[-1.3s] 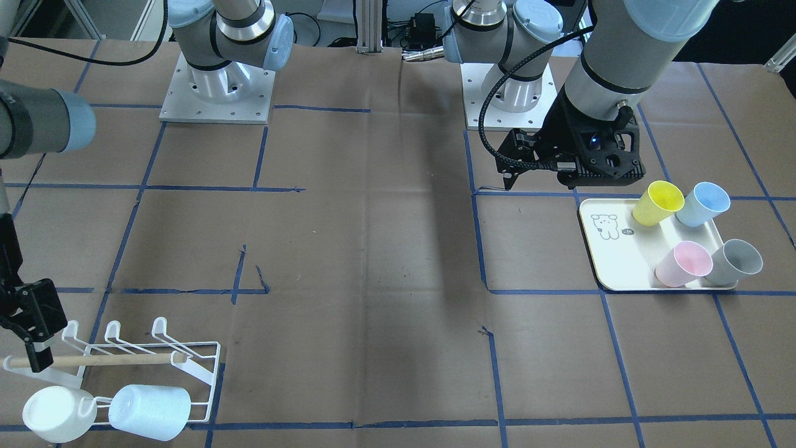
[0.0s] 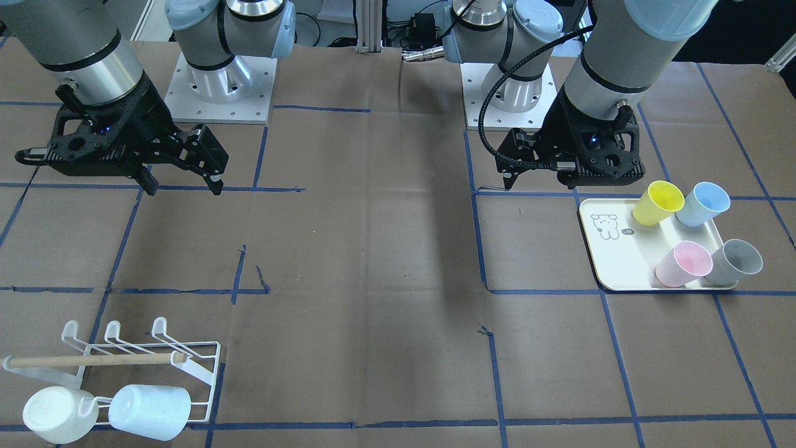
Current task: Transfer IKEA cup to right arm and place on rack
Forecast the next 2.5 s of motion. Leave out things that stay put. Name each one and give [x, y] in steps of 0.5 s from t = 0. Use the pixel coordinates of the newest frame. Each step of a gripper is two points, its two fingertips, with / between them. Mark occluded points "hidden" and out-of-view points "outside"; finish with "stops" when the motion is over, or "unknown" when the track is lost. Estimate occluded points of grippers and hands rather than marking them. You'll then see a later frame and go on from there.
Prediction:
robot's right gripper: [217, 190]/[158, 191] [229, 187]/[168, 187] stops

